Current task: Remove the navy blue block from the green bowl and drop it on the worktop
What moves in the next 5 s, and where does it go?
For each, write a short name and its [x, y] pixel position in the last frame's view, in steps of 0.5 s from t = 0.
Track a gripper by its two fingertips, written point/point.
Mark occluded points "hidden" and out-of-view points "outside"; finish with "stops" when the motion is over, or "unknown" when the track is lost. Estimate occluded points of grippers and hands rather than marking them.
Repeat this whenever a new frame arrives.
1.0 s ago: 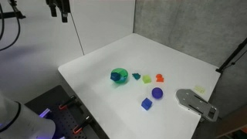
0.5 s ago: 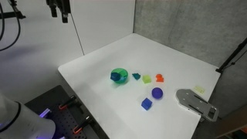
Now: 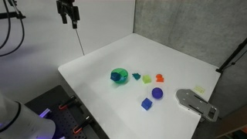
navy blue block: [115, 76] [115, 76] [115, 76] [115, 76] [115, 76] [115, 76] [115, 76] [115, 76] [113, 74] [108, 69] [104, 64]
gripper: [74, 29]/[66, 24] [90, 38]/[81, 33] [101, 47]/[94, 44] [110, 56]/[102, 54] [115, 66]/[108, 63] [118, 72]/[112, 69] [120, 74]/[113, 71] [119, 77]/[112, 73] [116, 76]/[113, 73] [112, 66]/[108, 63] [106, 62]/[102, 60]

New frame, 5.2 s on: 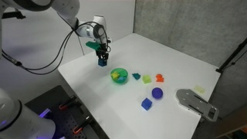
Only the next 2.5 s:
navy blue block: [102, 62] [105, 74] [106, 82] stops
gripper: [105, 63]/[101, 61] [108, 58]/[101, 55] [109, 48]/[103, 45] [111, 42]/[104, 40] [114, 44]/[106, 41] [111, 44]/[102, 40]

